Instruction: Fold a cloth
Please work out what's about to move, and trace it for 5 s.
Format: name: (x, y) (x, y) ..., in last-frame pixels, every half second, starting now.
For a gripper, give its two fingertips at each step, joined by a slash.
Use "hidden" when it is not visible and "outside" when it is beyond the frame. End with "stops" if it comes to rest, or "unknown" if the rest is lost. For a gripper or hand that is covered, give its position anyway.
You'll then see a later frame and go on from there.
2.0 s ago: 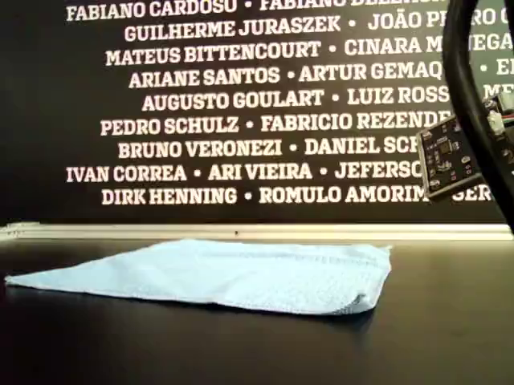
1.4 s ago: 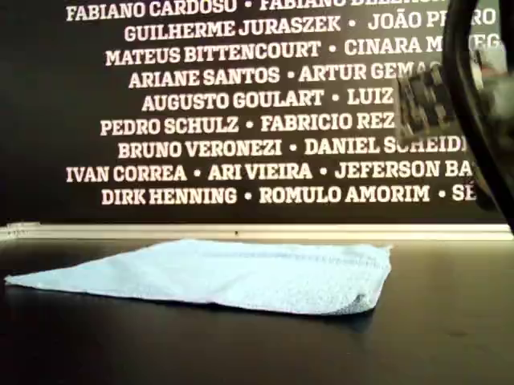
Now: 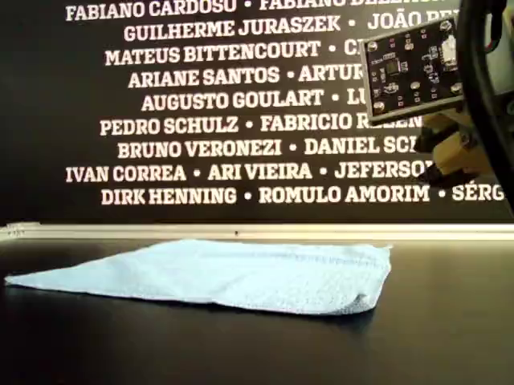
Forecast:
light blue cloth: (234, 278) (234, 278) (234, 278) (234, 278) (232, 277) (230, 276) (229, 276) (229, 276) (212, 281) (196, 285) (198, 276)
left gripper: outside outside (0, 290)/(8, 269) (15, 289)/(37, 262) (30, 284)/(57, 257) (35, 281)/(56, 262) (34, 282)/(46, 269) (34, 283)/(36, 277) outside outside outside
right gripper: (420, 180)/(413, 151) (414, 220)/(406, 188) (347, 286)/(338, 261) (356, 303)/(343, 271) (350, 314)/(333, 282) (340, 308)/(325, 283) (338, 307)/(329, 290) (337, 306)/(333, 298) (346, 306)/(343, 297) (356, 305)/(353, 297) (351, 276)/(348, 269)

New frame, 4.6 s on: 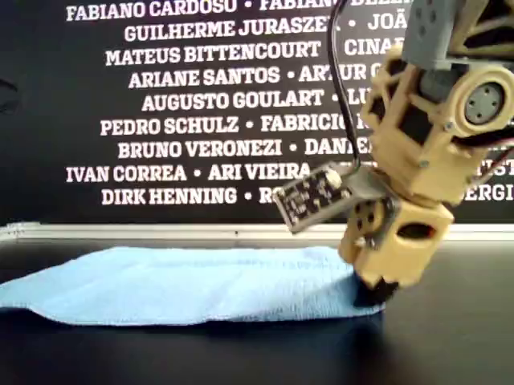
light blue cloth: (193, 286) (199, 273) (205, 261) (210, 251) (208, 253) (205, 256) stops
left gripper: outside outside outside (105, 218)/(112, 214) (105, 228)/(115, 219) (105, 237)/(117, 225) (80, 198)/(95, 182) (15, 87)/(37, 69) outside outside outside
right gripper: (358, 305)/(355, 297) (350, 269)/(346, 262) (341, 233)/(338, 227) (335, 205)/(331, 199) (337, 209)/(333, 202) (339, 214)/(335, 205) (345, 166)/(340, 155) (355, 39)/(351, 28) outside outside (462, 104)/(458, 87)

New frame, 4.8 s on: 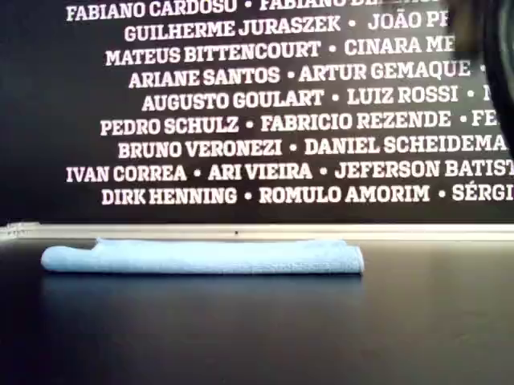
left gripper: outside outside outside outside outside (54, 267)/(96, 242) (61, 269)/(97, 242) (70, 270)/(98, 242) stops
right gripper: (461, 55)/(458, 40) (463, 178)/(458, 157) (458, 229)/(451, 200) (407, 223)/(402, 202) (376, 234)/(373, 210) (350, 249)/(347, 220) (338, 259)/(335, 229) (338, 260)/(335, 231) (338, 261)/(334, 224) (338, 261)/(334, 224) (352, 273)/(342, 239)

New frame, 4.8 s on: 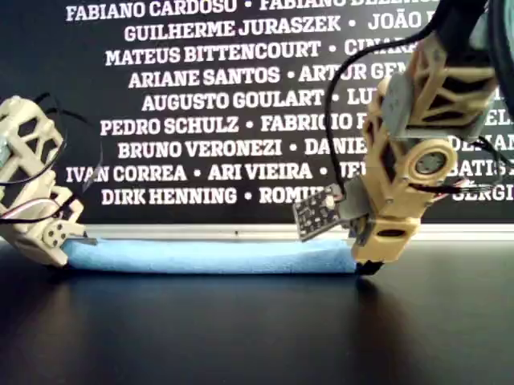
light blue cloth: (210, 257) (210, 257) (212, 257) (213, 257) (215, 258) (210, 262) (212, 257) (215, 274) (217, 279) (215, 283) (215, 285)
left gripper: (70, 270)/(98, 242) (70, 270)/(98, 242) (70, 270)/(87, 253) (70, 270)/(76, 263) (72, 271)/(77, 265) (49, 271)/(54, 264) (37, 257)/(43, 250) (24, 292)/(31, 283) (5, 281)/(11, 272) (4, 274)/(22, 252) outside
right gripper: (360, 274)/(350, 238) (340, 273)/(329, 240) (339, 274)/(332, 253) (339, 274)/(336, 266) (341, 276)/(338, 268) (350, 277)/(347, 270) (364, 261)/(361, 253) (383, 271)/(379, 263) (394, 292)/(390, 283) (401, 293)/(390, 275) (418, 211)/(406, 188)

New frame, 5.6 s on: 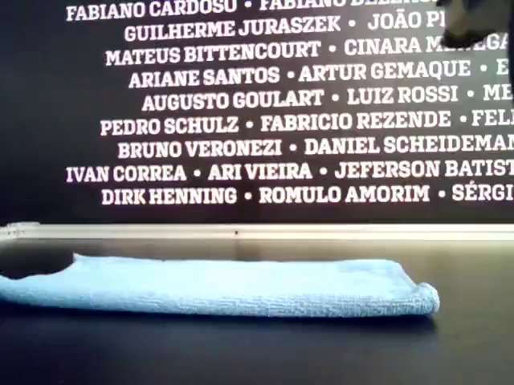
light blue cloth: (217, 286) (217, 286) (217, 286) (217, 286) (217, 286) (217, 286) (217, 286) (219, 288) (220, 280) (208, 265) (164, 265)
right gripper: (447, 46)/(439, 22) (475, 213)/(468, 185) (464, 236)/(455, 205) (448, 302)/(437, 266) (441, 313)/(428, 270) (431, 318)/(416, 273) (416, 319)/(400, 278) (409, 319)/(401, 296) (385, 257)/(380, 249) (266, 194)/(261, 188) (133, 188)/(127, 182)

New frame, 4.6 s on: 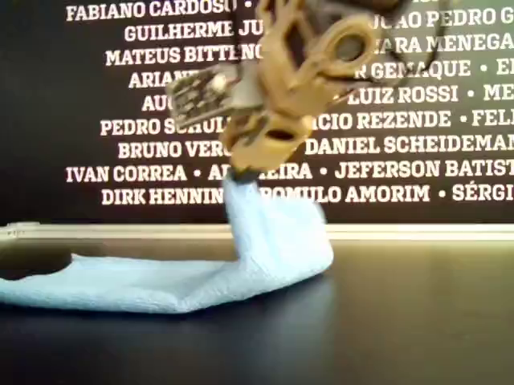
light blue cloth: (206, 261) (153, 265) (125, 272) (122, 277) stops
right gripper: (238, 182)/(232, 176) (107, 190)/(101, 183) (41, 214)/(29, 204) (37, 205)/(22, 190) (267, 154)/(259, 134) (426, 35)/(409, 26) outside outside outside (498, 167)/(492, 145) outside

